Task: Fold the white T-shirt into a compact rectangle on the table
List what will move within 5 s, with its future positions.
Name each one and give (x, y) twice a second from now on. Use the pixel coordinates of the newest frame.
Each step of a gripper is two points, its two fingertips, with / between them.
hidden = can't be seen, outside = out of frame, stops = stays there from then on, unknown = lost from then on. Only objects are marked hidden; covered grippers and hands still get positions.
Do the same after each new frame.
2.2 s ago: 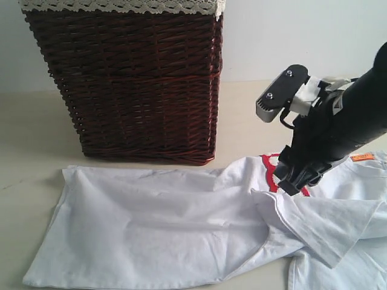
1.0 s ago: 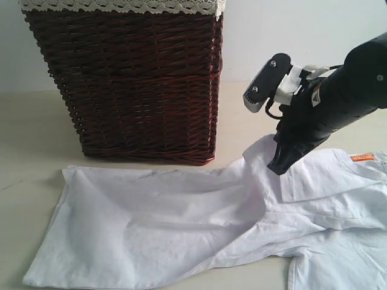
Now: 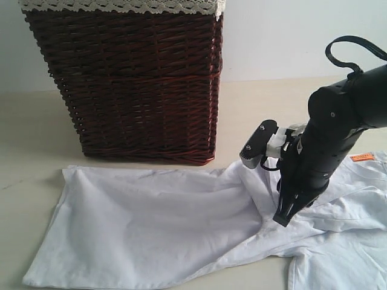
robot's right gripper: (285, 208)/(290, 199) (285, 198)/(288, 192) (269, 228)/(279, 211) (274, 214)/(275, 213) (276, 199)/(278, 195) (298, 209)/(304, 188) outside outside outside outside outside

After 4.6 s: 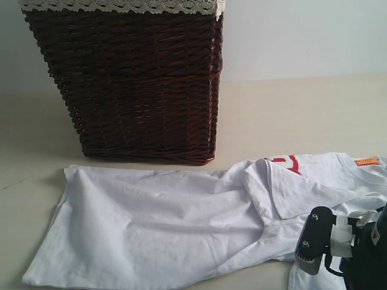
robot's right gripper: outside outside outside (322, 240)/(322, 240) outside/(326, 279) outside outside (334, 220)/(334, 219) (323, 188)/(347, 166) outside outside

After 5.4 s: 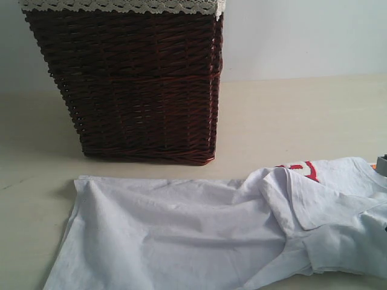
robot's right gripper: outside (320, 177)/(320, 177) (337, 146)/(343, 149) (326, 154)/(340, 157) (380, 250)/(381, 217) (340, 270)/(345, 234) (340, 236)/(341, 233) (346, 205)/(347, 202) (316, 178)/(322, 171) (305, 155)/(322, 142) (329, 197)/(336, 187)

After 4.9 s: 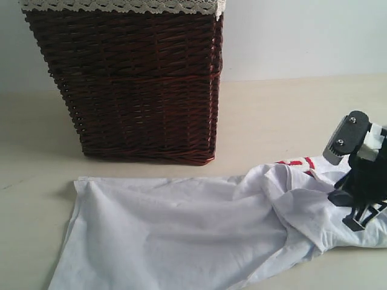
white T-shirt with red lettering: (213, 227) (213, 227) (213, 227) (213, 227) (213, 227) (212, 228) (237, 232) (302, 238) (293, 237) (264, 221) (245, 233)
robot's right gripper: (330, 203)/(337, 191) (314, 157)/(337, 146) (358, 156)/outside outside outside outside outside outside outside (270, 109)/(273, 109) (179, 193)/(183, 192)

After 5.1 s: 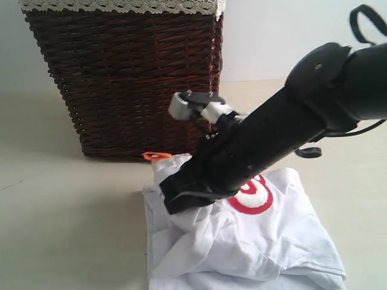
white T-shirt with red lettering: (242, 237) (227, 239) (223, 239) stops
robot's right gripper: (163, 212)/(169, 210) (158, 215)/(177, 197) (191, 264)/(191, 263) (194, 267)/(194, 267) outside outside outside outside outside outside outside

